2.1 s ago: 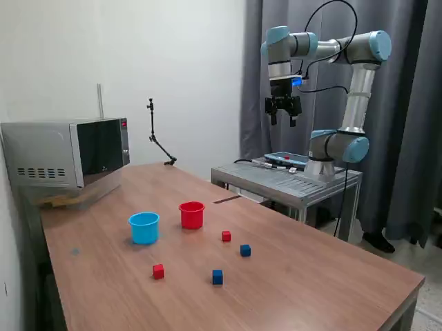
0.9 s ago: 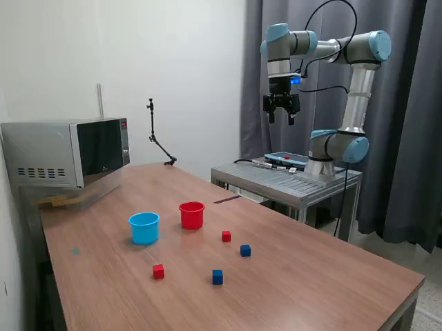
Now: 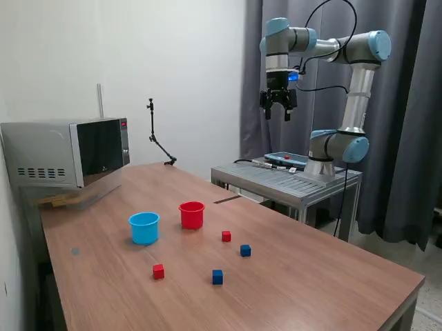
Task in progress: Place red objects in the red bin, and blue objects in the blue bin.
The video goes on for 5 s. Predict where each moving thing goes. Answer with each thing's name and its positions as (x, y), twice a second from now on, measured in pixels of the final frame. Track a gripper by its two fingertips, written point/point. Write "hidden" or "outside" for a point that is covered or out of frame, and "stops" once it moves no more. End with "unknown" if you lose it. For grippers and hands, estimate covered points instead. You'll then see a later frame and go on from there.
gripper: (269, 119)/(287, 120) (266, 118)/(284, 119) (264, 118)/(283, 119) (261, 119)/(280, 120) (259, 120)/(280, 121) (260, 120)/(282, 121) (255, 124)/(277, 125) (246, 136)/(267, 137) (241, 156)/(264, 160) (239, 171)/(264, 175) (239, 190)/(267, 195)

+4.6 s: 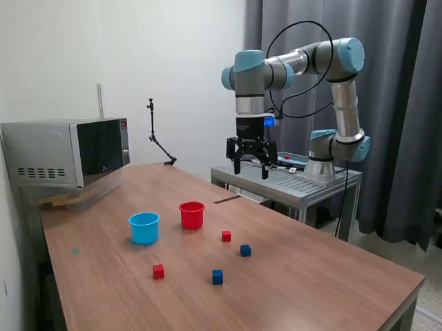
gripper: (239, 174)/(264, 178) (240, 195)/(268, 200) (239, 218)/(269, 223) (240, 233)/(270, 238) (237, 236)/(262, 244) (237, 240)/(255, 253) (233, 253)/(249, 268) (231, 259)/(247, 274) (223, 257)/(238, 272) (217, 259)/(232, 273) (217, 262)/(232, 278)

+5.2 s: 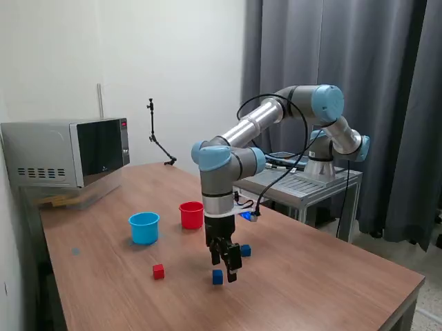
blue cube: (218, 277) (218, 277) (218, 277) (218, 277) (218, 277) (218, 277) (218, 277) (218, 277) (218, 277) (215, 269) (207, 249)
gripper: (217, 264)/(232, 280) (215, 266)/(229, 281) (212, 264)/(226, 280) (211, 266)/(225, 282) (208, 268)/(223, 284) (210, 269)/(224, 286) (210, 269)/(224, 286) (210, 269)/(224, 286) (217, 281)/(217, 281) (215, 275)/(215, 275) (210, 263)/(210, 263)

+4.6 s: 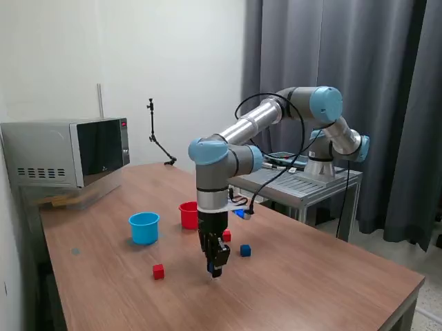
blue cube: (214, 268) (205, 244) (196, 220) (187, 197) (180, 192) (173, 187) (166, 184) (165, 190) (166, 196) (161, 197) (158, 201)
gripper: (214, 273)/(214, 273) (208, 258)/(208, 258) (194, 222)/(194, 222) (185, 200)/(185, 200) (176, 185)/(176, 185) (169, 185)/(169, 185) (165, 188)/(165, 188) (164, 193)/(164, 193) (165, 200)/(165, 200) (161, 201)/(161, 201) (154, 206)/(154, 206)

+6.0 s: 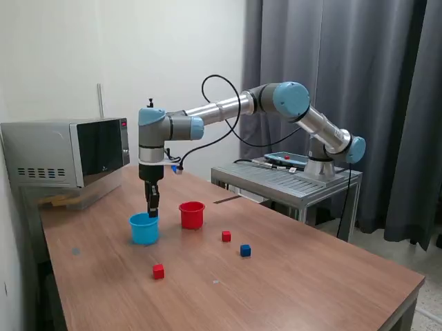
blue cube: (153, 211) (149, 209) (144, 206) (145, 206) (146, 207) hidden hidden hidden hidden hidden hidden
gripper: (151, 215)/(151, 215) (148, 214)/(148, 214) (142, 208)/(142, 208) (143, 210)/(143, 210) (145, 211)/(145, 211) (142, 202)/(147, 213) (149, 200)/(154, 211) (189, 192)/(200, 202) (235, 215)/(252, 227) (263, 225)/(284, 236) (266, 226)/(286, 239)

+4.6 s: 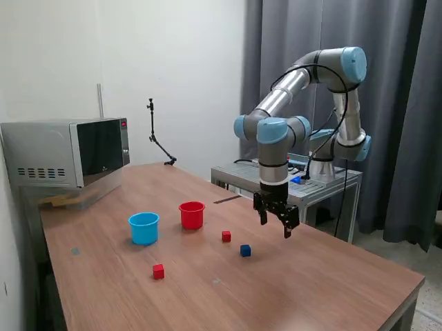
gripper: (265, 225)/(287, 236) (263, 228)/(283, 241) (242, 235)/(259, 249) (234, 231)/(246, 248) (237, 230)/(247, 247) (245, 231)/(253, 248) (248, 234)/(257, 252) (252, 238)/(261, 257) (246, 238)/(256, 256) (240, 238)/(248, 256) (245, 242)/(252, 258)

